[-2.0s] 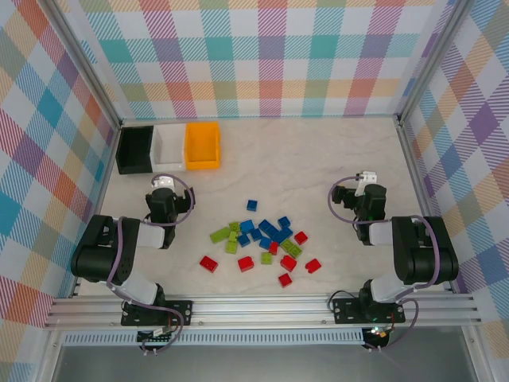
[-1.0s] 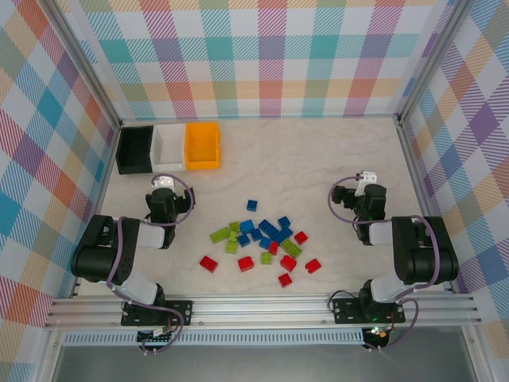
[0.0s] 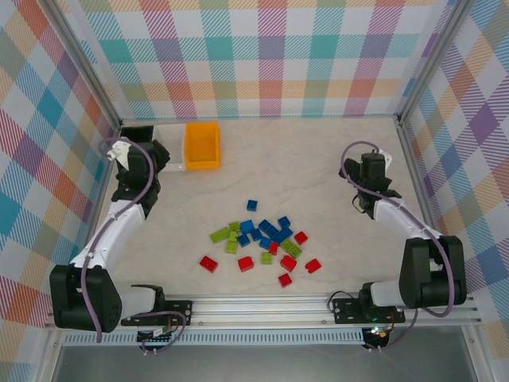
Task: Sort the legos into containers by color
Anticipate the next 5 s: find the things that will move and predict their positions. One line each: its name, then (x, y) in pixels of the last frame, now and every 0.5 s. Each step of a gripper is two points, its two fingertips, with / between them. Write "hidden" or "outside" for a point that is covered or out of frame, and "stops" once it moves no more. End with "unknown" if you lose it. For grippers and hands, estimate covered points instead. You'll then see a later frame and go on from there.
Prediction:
black bin: (135, 150) (135, 150) (135, 150) (140, 150) (166, 155) (206, 160) (207, 161) (209, 163) (214, 168) (217, 175) (218, 177)
white bin: (169, 147) (169, 147) (169, 147) (173, 148) (200, 153) (241, 162) (241, 163) (244, 164) (250, 168) (253, 174) (254, 177)
orange bin: (203, 146) (203, 146) (203, 146) (207, 146) (233, 151) (275, 166) (276, 165) (279, 165) (285, 168) (288, 173) (289, 175)
robot's left gripper: (130, 168)/(152, 148) (175, 153)/(196, 141) (201, 147)/(221, 142) (217, 150)/(235, 146) (251, 162)/(268, 159) (276, 151)/(296, 147) (213, 167)/(243, 160) (182, 192)/(212, 183) (179, 195)/(209, 186) (176, 195)/(206, 186) (174, 197)/(205, 188)
robot's right gripper: (351, 165)/(376, 178) (327, 173)/(351, 185) (324, 178)/(349, 189) (325, 178)/(349, 188) (325, 178)/(349, 188) (324, 180)/(348, 192) (283, 167)/(301, 170) (294, 172)/(298, 173) (301, 176)/(304, 176) (303, 181)/(307, 181) (292, 184)/(312, 183)

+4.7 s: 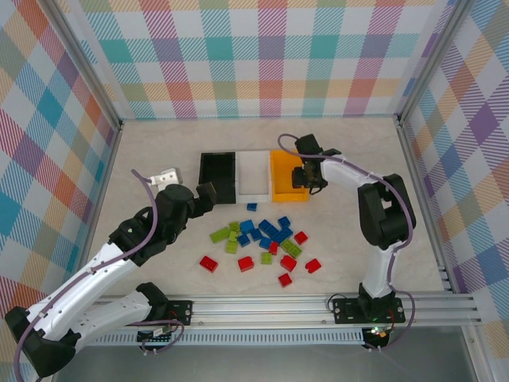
small red lego brick: (301, 237) (301, 237) (301, 237) (301, 237) hidden hidden (294, 177) stops
robot's left gripper: (176, 196)/(206, 187) (174, 197)/(204, 188) (175, 200)/(205, 190) (174, 201)/(204, 191) (174, 201)/(204, 191) (172, 207)/(202, 196) (173, 210)/(203, 200) (172, 210)/(202, 199) (170, 211)/(199, 199) stops
robot's right gripper: (298, 183)/(313, 182) (293, 212)/(312, 210) (296, 237)/(314, 235) (297, 240)/(312, 237) (300, 237)/(308, 236) (287, 170)/(295, 170) (282, 169)/(300, 169) (308, 237)/(328, 238) (305, 267)/(327, 264) (302, 269)/(323, 266) (300, 269)/(318, 266)

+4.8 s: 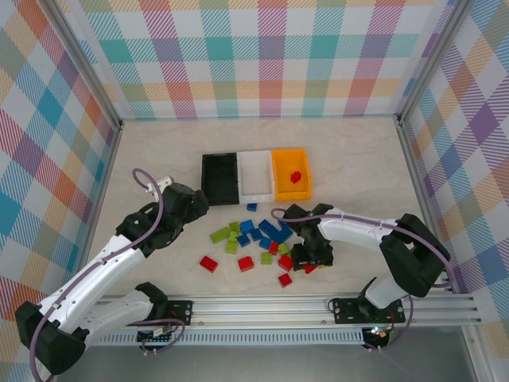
stepped red lego brick: (310, 267) (306, 267) (302, 267) (307, 268) (309, 268) (313, 252) (299, 194) (292, 180) (286, 169) stops
robot's left gripper: (168, 211)/(197, 198) (168, 211)/(197, 198) (168, 211)/(196, 198) (168, 212)/(196, 198) (168, 211)/(196, 198) (169, 212)/(197, 198) (172, 215)/(200, 202) (173, 238)/(201, 225) (195, 241)/(221, 236) (217, 245)/(237, 247) (225, 245)/(237, 247)
robot's right gripper: (301, 270)/(319, 267) (301, 266)/(321, 263) (295, 269)/(311, 267) (304, 261)/(321, 261) (304, 262)/(316, 263) (312, 251)/(321, 252) (294, 173)/(303, 174) (284, 161)/(302, 163) (290, 188)/(308, 191) (292, 186)/(309, 189) (297, 182)/(315, 186)

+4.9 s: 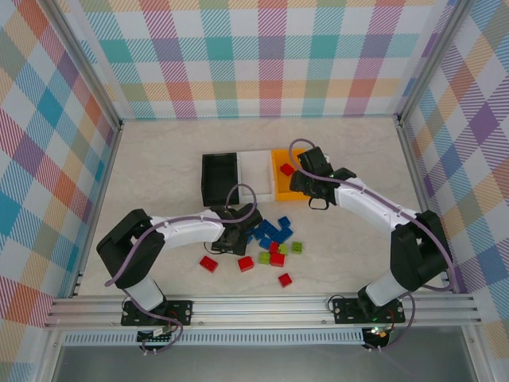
square green lego brick: (297, 247) (297, 247) (297, 247) (297, 247) (297, 247) (297, 247) hidden hidden (219, 181) (212, 181) (212, 181)
robot's left gripper: (222, 245)/(237, 248) (225, 238)/(233, 239) (213, 176)/(221, 175) (213, 165)/(229, 162) (214, 167)/(243, 162) (199, 216)/(228, 210) (190, 215)/(219, 208) (176, 222)/(206, 214) (173, 229)/(203, 221) (206, 235)/(228, 234) (224, 236)/(237, 239)
robot's right gripper: (297, 182)/(314, 186) (297, 183)/(315, 187) (297, 187)/(314, 191) (292, 202)/(310, 206) (290, 231)/(308, 231) (291, 244)/(307, 244) (298, 243)/(306, 243) (241, 173)/(249, 173) (212, 168)/(226, 166) (239, 180)/(255, 179) (269, 195)/(285, 195)

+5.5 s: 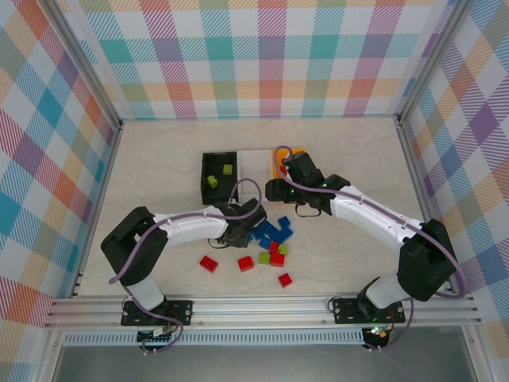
small red lego brick: (285, 280) (285, 280) (285, 280) (285, 280) (285, 280) (285, 280) hidden hidden hidden (281, 174) (281, 174)
robot's left gripper: (229, 237)/(236, 238) (212, 193)/(219, 193) (210, 169)/(221, 167) (209, 172)/(237, 167) (191, 210)/(220, 203) (187, 215)/(216, 208) (186, 216)/(215, 208) (181, 218)/(210, 210) (176, 237)/(204, 226) (193, 264)/(220, 251) (201, 267)/(217, 260)
robot's right gripper: (270, 191)/(286, 191) (272, 194)/(288, 195) (275, 199)/(292, 200) (271, 231)/(285, 229) (277, 257)/(292, 253) (280, 286)/(296, 278) (285, 282)/(293, 279) (287, 193)/(295, 193) (282, 166)/(298, 168) (285, 169)/(302, 171) (289, 170)/(306, 172)

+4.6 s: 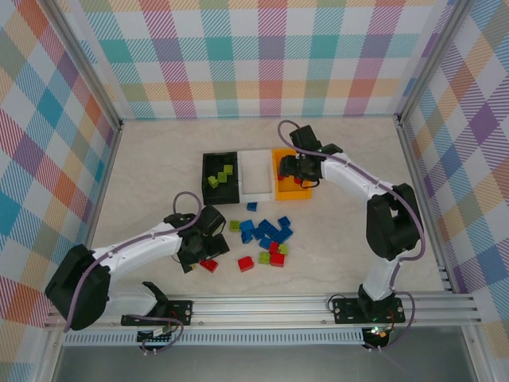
rectangular red lego brick: (208, 263) hidden hidden hidden hidden hidden (285, 180) stops
rounded red lego brick: (246, 263) (246, 263) (246, 263) (246, 263) (246, 263) (246, 263) (246, 263) hidden hidden (289, 173) (302, 175)
robot's left gripper: (196, 265)/(221, 252) (202, 267)/(215, 261) (219, 229)/(228, 227) (272, 166)/(280, 165) (279, 162)/(301, 160) (226, 182)/(255, 176) (168, 222)/(196, 211) (159, 225)/(188, 214) (162, 226)/(191, 215) (166, 228)/(196, 218) (178, 229)/(208, 221)
robot's right gripper: (286, 170)/(303, 173) (288, 169)/(306, 172) (295, 173)/(312, 177) (306, 191)/(323, 196) (309, 194)/(328, 199) (274, 229)/(292, 225) (238, 264)/(253, 253) (238, 266)/(248, 257) (254, 210)/(265, 206) (284, 163)/(294, 164) (278, 161)/(296, 162)

